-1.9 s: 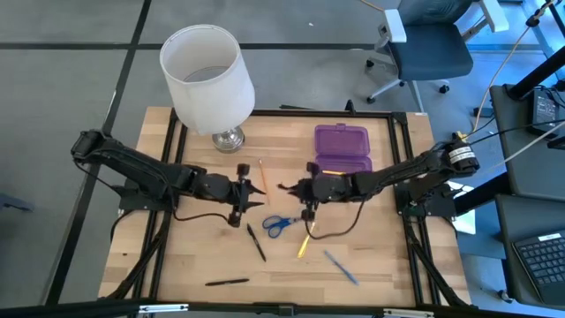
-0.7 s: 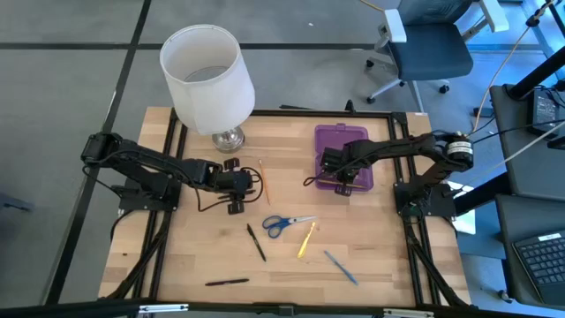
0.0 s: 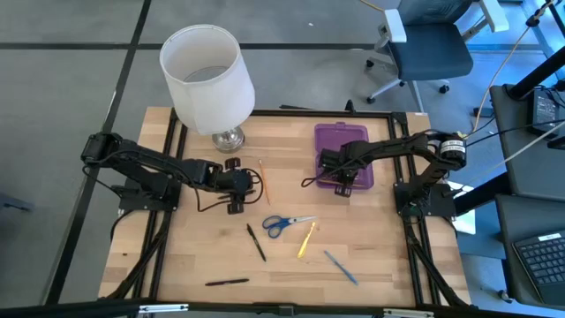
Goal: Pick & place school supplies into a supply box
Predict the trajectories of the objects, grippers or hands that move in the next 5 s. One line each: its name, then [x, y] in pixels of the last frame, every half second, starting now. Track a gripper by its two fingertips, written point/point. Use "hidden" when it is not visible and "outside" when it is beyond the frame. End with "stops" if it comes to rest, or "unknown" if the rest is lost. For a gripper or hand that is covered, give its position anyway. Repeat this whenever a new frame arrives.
robot's left gripper: [249, 182]/[249, 193] [241, 181]/[243, 193] [238, 186]/[240, 196] [237, 193]/[237, 202] [237, 197]/[237, 199] [244, 198]/[244, 199] [274, 204]/[274, 205] [283, 202]/[283, 203] [286, 195]/[285, 197] stops
robot's right gripper: [344, 179]/[345, 176] [346, 178]/[348, 172] [329, 178]/[332, 172] [328, 186]/[330, 180] [320, 190]/[322, 184] [312, 197]/[313, 190] [299, 200]/[298, 193] [292, 200]/[291, 192] [288, 204]/[287, 196] stops

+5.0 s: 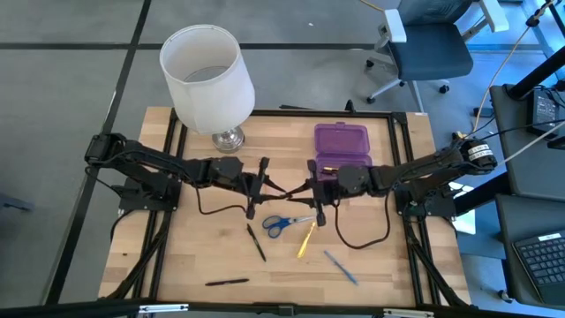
dark pen: [284, 196] [316, 182] [340, 175] [342, 177] stops
robot's left gripper: [286, 191]/[285, 196] [274, 177]/[274, 185] stops
robot's right gripper: [287, 200]/[287, 197] [312, 175]/[313, 173] [341, 170]/[342, 167] [338, 172]/[339, 169] [337, 173]/[339, 169] [327, 192]/[330, 187] [336, 238]/[339, 233] [346, 268]/[350, 263] [350, 279]/[354, 273] stops

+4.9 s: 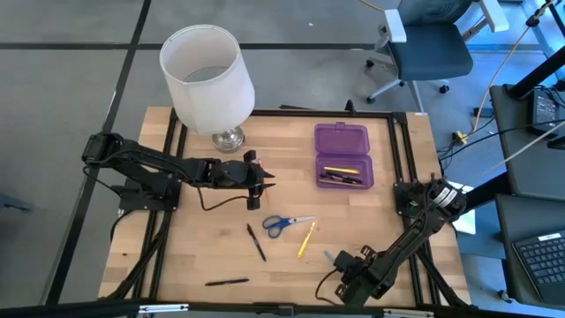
blue pen: [341, 268] [342, 268] [344, 250] [353, 205] [346, 179] [342, 174] stops
robot's left gripper: [275, 178]/[275, 184] [267, 185]/[267, 191] [267, 186]/[267, 192] [261, 201]/[259, 207] [256, 219]/[254, 225] [255, 225]/[252, 231] [255, 227]/[250, 233] [254, 229]/[250, 235] [254, 233]/[252, 235] stops
robot's right gripper: [348, 278]/[351, 272] [352, 271]/[352, 270] [351, 257]/[351, 257] [366, 206]/[367, 205] [354, 181]/[354, 180] [350, 175]/[351, 174] stops

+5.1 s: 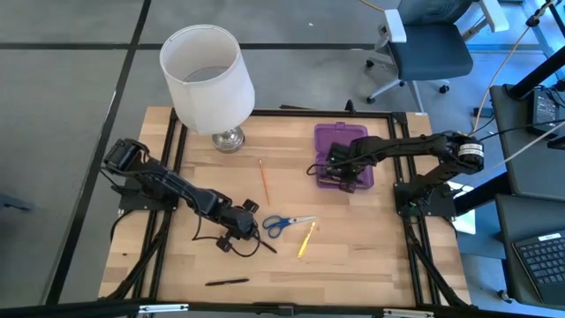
black pen: [260, 240] [272, 227] [284, 213] [291, 203] [293, 198] [292, 200] [307, 188] [322, 176] [338, 170] [342, 175] [340, 175]
robot's left gripper: [252, 233]/[251, 235] [265, 216]/[264, 218] [279, 196]/[278, 197] [281, 192]/[280, 193] [283, 188]/[282, 189] [282, 189]/[281, 191] [283, 189]/[281, 193] [278, 191]/[276, 198] [271, 190]/[269, 198] [267, 181]/[263, 188] [263, 178]/[259, 184]
robot's right gripper: [345, 176]/[347, 170] [312, 193]/[312, 188] [302, 204]/[304, 200] [301, 210]/[302, 206] [300, 213]/[302, 209] [301, 211]/[302, 210] [300, 210]/[301, 209] [317, 190]/[317, 189] [349, 173]/[350, 171] [356, 177]/[357, 175] [351, 175]/[352, 173]

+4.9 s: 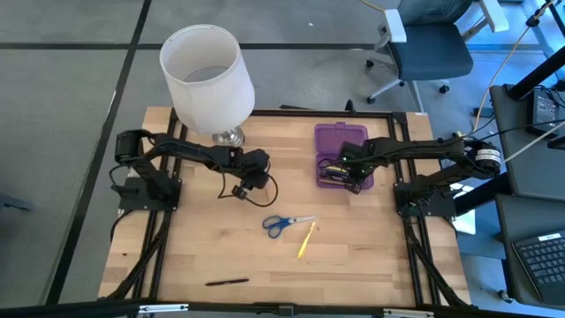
orange pencil: [265, 182] [265, 182] [265, 181] [261, 183] [260, 199] [260, 206] stops
robot's left gripper: [264, 177]/[260, 184] [265, 177]/[261, 183] [267, 180]/[264, 184] [260, 188]/[260, 189] [256, 206]/[256, 207] [255, 210]/[255, 213] [256, 203]/[255, 211] [238, 199]/[237, 208] [235, 202]/[234, 210] [236, 204]/[236, 211] [236, 208]/[236, 209]

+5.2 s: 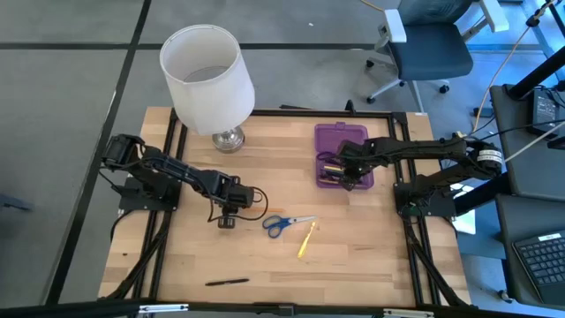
orange pencil: [260, 208] [261, 206] [276, 206] [287, 203] [290, 203] [292, 200] [297, 194] stops
robot's left gripper: [236, 209]/[236, 209] [239, 206]/[239, 206] [254, 199]/[254, 199] [269, 189]/[268, 190] [269, 189]/[269, 190] [272, 183]/[272, 184] [278, 175]/[277, 175] [279, 170]/[279, 171] [280, 169]/[280, 169] [282, 173]/[280, 175] [272, 188]/[269, 194]
robot's right gripper: [348, 175]/[351, 171] [331, 176]/[333, 173] [312, 189]/[313, 187] [300, 195]/[300, 194] [301, 199]/[302, 197] [299, 195]/[300, 193] [299, 199]/[300, 196] [299, 199]/[300, 197] [300, 198]/[300, 198] [300, 198]/[300, 198] [303, 190]/[303, 189]

